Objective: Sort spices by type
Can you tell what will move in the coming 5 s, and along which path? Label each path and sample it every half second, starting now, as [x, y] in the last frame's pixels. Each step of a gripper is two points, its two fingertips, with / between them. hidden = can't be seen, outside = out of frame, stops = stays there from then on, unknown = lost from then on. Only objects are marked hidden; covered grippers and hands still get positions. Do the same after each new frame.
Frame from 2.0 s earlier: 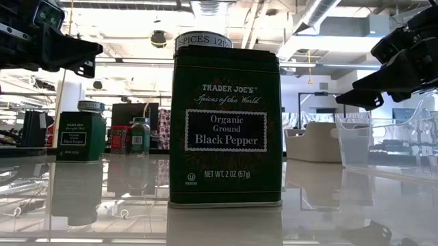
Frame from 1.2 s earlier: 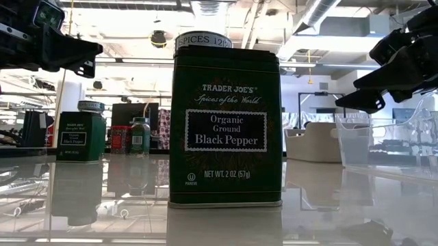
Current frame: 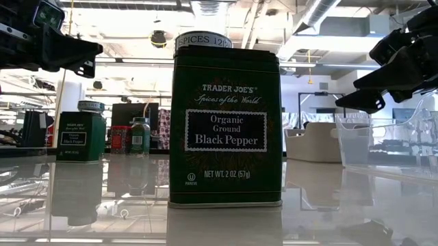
robot's right gripper: [354, 89]/[337, 107] [354, 89]/[337, 107] [343, 73]/[331, 91] [296, 56]/[294, 71] [238, 67]/[241, 77] [201, 94]/[204, 99] [201, 122]/[204, 122] [210, 128]/[213, 128] [211, 128]/[214, 128] [212, 120]/[214, 120] [255, 68]/[255, 71]

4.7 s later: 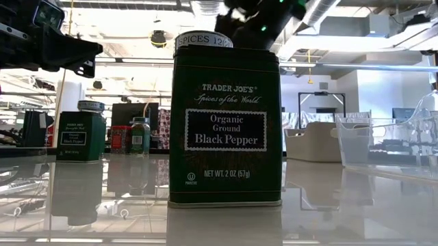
red spice tin: hidden hidden [312, 103] [311, 119] [311, 135] [310, 138] [308, 137] [307, 137] [307, 137] [306, 140] [306, 142]
robot's right gripper: [220, 91]/[221, 94] [278, 68]/[277, 70] [315, 101]/[312, 101] [313, 130]/[307, 128] [314, 132]/[307, 130] [311, 132]/[305, 129] [309, 131]/[303, 128] [309, 131]/[303, 128] [309, 131]/[303, 128] [310, 131]/[303, 127] [309, 125]/[302, 122]

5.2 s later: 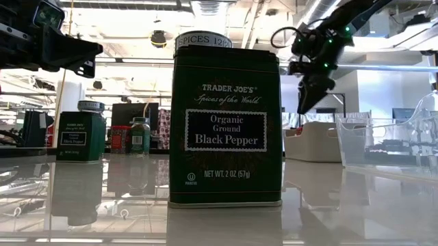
robot's left gripper: [93, 55]/[93, 55] [93, 55]/[93, 55] [93, 55]/[93, 55] [93, 55]/[93, 55] [93, 56]/[93, 56] [94, 55]/[94, 55] [112, 67]/[110, 65] [116, 73]/[108, 62] [116, 53]/[112, 40] [117, 64]/[110, 57] [105, 98]/[94, 97]
robot's right gripper: [301, 115]/[298, 114] [298, 111]/[300, 112] [295, 85]/[301, 87] [311, 58]/[319, 64] [330, 45]/[338, 57] [326, 55]/[332, 65] [312, 65]/[322, 72] [312, 66]/[322, 72] [315, 72]/[324, 77] [317, 78]/[326, 81] [317, 78]/[326, 81]

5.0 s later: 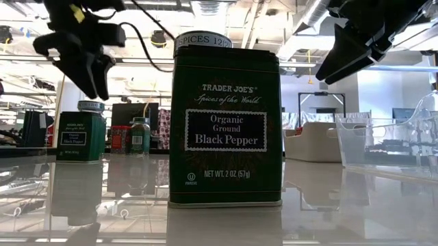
green-labelled glass spice jar: [91, 131] [92, 131] [93, 131] [92, 131] [92, 131] [92, 131] [92, 131] [92, 131] [93, 131] [92, 131] [106, 119]
robot's left gripper: [105, 98]/[94, 97] [105, 104]/[95, 100] [111, 96]/[105, 90] [116, 90]/[109, 82] [115, 93]/[111, 83] [108, 104]/[96, 96] [103, 103]/[86, 95] [97, 112]/[78, 107] [103, 111]/[84, 106] [98, 110]/[85, 108] [107, 105]/[98, 102]

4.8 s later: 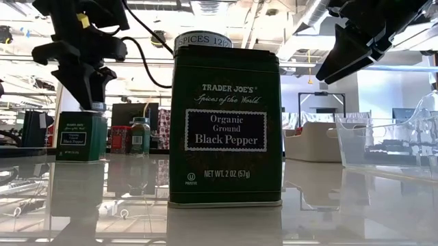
green-labelled glass spice jar: [92, 131] [127, 100] hidden hidden hidden hidden hidden hidden hidden hidden hidden
robot's left gripper: [100, 110]/[88, 108] [130, 82]/[124, 78] [179, 72]/[176, 68] [209, 97]/[206, 95] [206, 118]/[204, 116] [198, 124]/[196, 122] stops

